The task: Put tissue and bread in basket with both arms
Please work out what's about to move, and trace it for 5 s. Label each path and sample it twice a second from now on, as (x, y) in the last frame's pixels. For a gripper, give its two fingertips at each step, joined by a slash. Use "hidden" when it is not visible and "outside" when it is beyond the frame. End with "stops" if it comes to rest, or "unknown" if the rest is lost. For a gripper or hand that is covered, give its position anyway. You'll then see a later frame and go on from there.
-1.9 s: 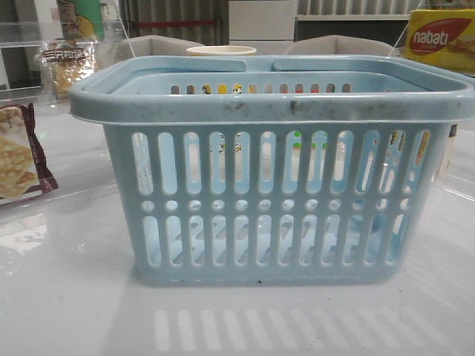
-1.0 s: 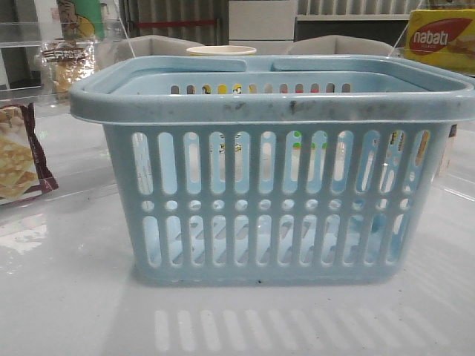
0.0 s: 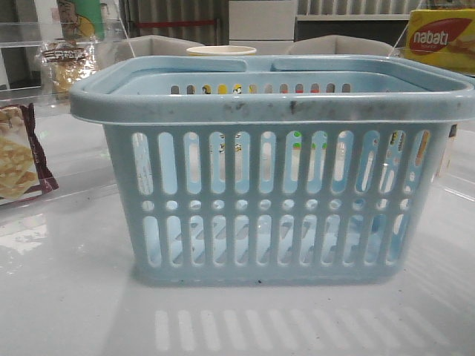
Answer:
black tissue pack: hidden hidden hidden hidden hidden hidden (472, 27) (351, 40) (290, 147) (285, 215) (282, 223)
robot's right gripper: outside outside outside outside outside outside outside outside (275, 40)/(318, 39) outside outside

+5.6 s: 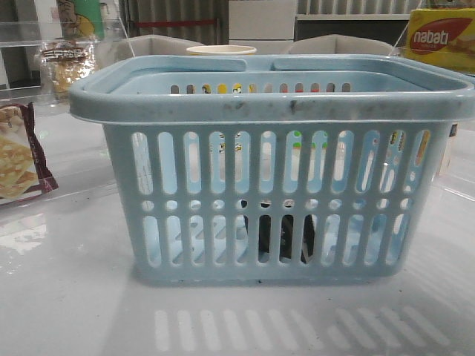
black tissue pack: (278, 232) (278, 232) (278, 232) (278, 232) (278, 232) (278, 232) (278, 232) (278, 232) (260, 237) (270, 237) (273, 238)
bread in clear wrapper: (69, 70) (69, 70) (69, 70) (69, 69) (66, 68) (49, 25) (125, 13) (232, 69) (218, 184) stops
robot's left gripper: outside outside/(32, 13) (10, 31)/(62, 35) (36, 57)/(80, 60) (53, 73)/(78, 75) (34, 2)/(45, 2) outside (229, 52)/(238, 53) (204, 4)/(234, 1) outside outside

